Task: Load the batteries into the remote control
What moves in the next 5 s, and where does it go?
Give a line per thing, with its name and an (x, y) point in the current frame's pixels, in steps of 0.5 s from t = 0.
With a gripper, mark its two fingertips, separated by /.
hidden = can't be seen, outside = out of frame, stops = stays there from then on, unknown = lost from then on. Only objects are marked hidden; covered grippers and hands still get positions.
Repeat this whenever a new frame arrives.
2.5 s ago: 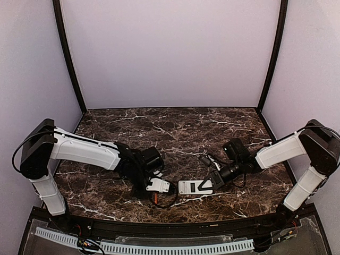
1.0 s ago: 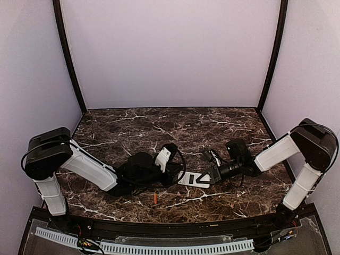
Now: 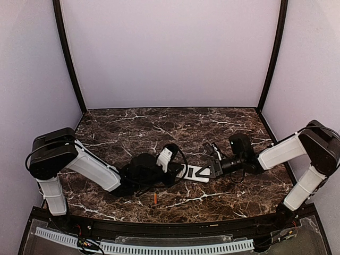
white remote control: (193, 173) (194, 173) (194, 174) (194, 176) (193, 180) (192, 183) stops
orange battery: hidden hidden hidden (180, 174) (179, 178) (178, 183) (177, 184) (176, 185) stops
robot's left gripper: (181, 165)/(182, 166) (178, 162)/(182, 165) (175, 160)/(183, 166) (171, 153)/(177, 165) (172, 172)/(173, 181) (175, 175)/(176, 182) (174, 176)/(174, 182) stops
robot's right gripper: (196, 175)/(197, 175) (197, 173)/(198, 174) (197, 175)/(198, 175) (198, 178)/(199, 178) (197, 182)/(198, 182) (195, 185)/(196, 184) stops

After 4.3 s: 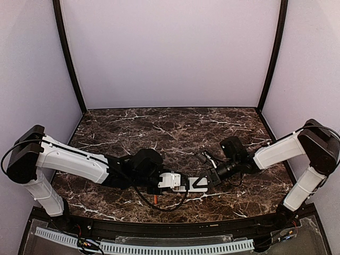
orange battery: (156, 199) (156, 199) (156, 199) (156, 199) (155, 199) (152, 199) (148, 199) (146, 199) hidden hidden hidden
orange battery: (176, 187) (176, 187) (177, 189) (178, 190) (171, 197) (158, 199) (158, 200) (160, 200) hidden hidden hidden
robot's left gripper: (173, 177)/(173, 185) (174, 178)/(174, 183) (174, 180)/(174, 183) (176, 183)/(176, 185) (172, 184)/(172, 188) (165, 177)/(166, 188) (147, 181)/(151, 192) (142, 186)/(139, 201) (145, 194)/(138, 207) (151, 195)/(143, 206) (149, 197)/(145, 202)
robot's right gripper: (194, 186)/(194, 186) (194, 187)/(195, 186) (195, 188)/(195, 187) (195, 189)/(196, 189) (195, 187)/(195, 187) (196, 184)/(197, 183) (198, 183)/(198, 182) (198, 183)/(198, 183) (199, 184)/(199, 183) stops

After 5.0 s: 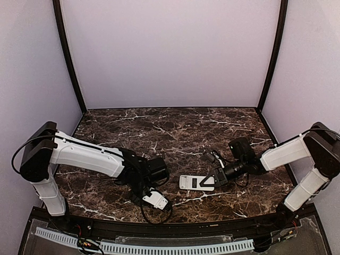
white remote control: (197, 183) (197, 183) (198, 184) (199, 187) (200, 188) (200, 188) (197, 189) (194, 190) (194, 189) (191, 187) (180, 181)
orange battery: hidden hidden hidden (156, 176) (157, 147) (161, 146) (162, 155) (169, 162) (174, 165) (165, 158) (156, 153)
robot's left gripper: (149, 197)/(145, 202) (148, 191)/(142, 199) (145, 194)/(144, 196) (149, 185)/(149, 188) (150, 144)/(151, 146) (159, 149)/(161, 150) (159, 156)/(160, 158) (168, 166)/(170, 167) (172, 168)/(174, 169) (165, 162)/(166, 163) (152, 155)/(154, 155)
robot's right gripper: (201, 184)/(202, 184) (201, 184)/(202, 184) (202, 185)/(203, 185) (203, 186)/(207, 185) (205, 180)/(215, 176) (201, 188)/(209, 181) (194, 193)/(201, 185) (194, 195)/(203, 185) (192, 197)/(202, 186) (186, 192)/(192, 182) (173, 181)/(178, 172)

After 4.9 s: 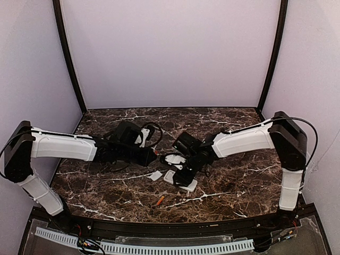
white remote control: (181, 181) (178, 179) (175, 176) stops
orange battery: (156, 152) (159, 155) (163, 158) (165, 161) (165, 163) (165, 165) (164, 166) (164, 165) (163, 165) (162, 164) hidden
robot's left gripper: (154, 156)/(156, 157) (154, 155)/(156, 156) (162, 160)/(164, 161) (164, 164)/(165, 165) (162, 166)/(163, 167) (160, 166)/(163, 168) (159, 167)/(162, 169) (160, 167)/(162, 168) (158, 169)/(160, 170) (157, 168)/(160, 170) (159, 166)/(161, 167)
robot's right gripper: (176, 184)/(181, 175) (173, 179)/(182, 165) (176, 182)/(183, 171) (177, 182)/(183, 173) (177, 181)/(182, 173) (177, 181)/(182, 173) (176, 180)/(182, 173) (176, 170)/(184, 162) (181, 170)/(188, 164) stops

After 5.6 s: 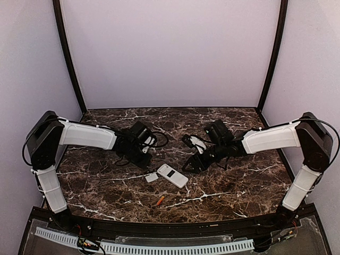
orange battery: hidden hidden hidden (127, 151) (121, 148) (123, 149) hidden (154, 155) (163, 156) hidden hidden
robot's left gripper: (145, 163)/(147, 164) (147, 162)/(150, 164) (147, 162)/(150, 164) (132, 150)/(141, 154) (120, 141)/(131, 145) (124, 146)/(128, 147) (132, 149)/(133, 150) (152, 157)/(153, 158) (164, 160)/(165, 162) (164, 163)/(165, 164) (164, 166)/(165, 168)
robot's right gripper: (183, 169)/(190, 163) (184, 169)/(191, 163) (185, 168)/(192, 162) (185, 167)/(192, 162) (184, 167)/(191, 162) (184, 167)/(190, 162) (184, 163)/(191, 158) (185, 154)/(191, 151) (182, 155)/(188, 153) stops

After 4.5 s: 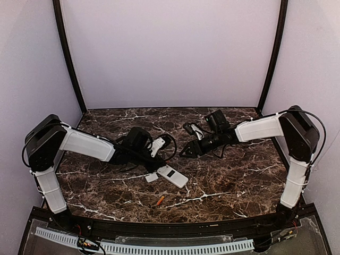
robot's right gripper: (180, 155)/(186, 153) (180, 155)/(186, 153) (180, 155)/(186, 153) (179, 155)/(185, 153) (174, 153)/(177, 153) (170, 157)/(171, 157) (167, 159)/(168, 159) stops

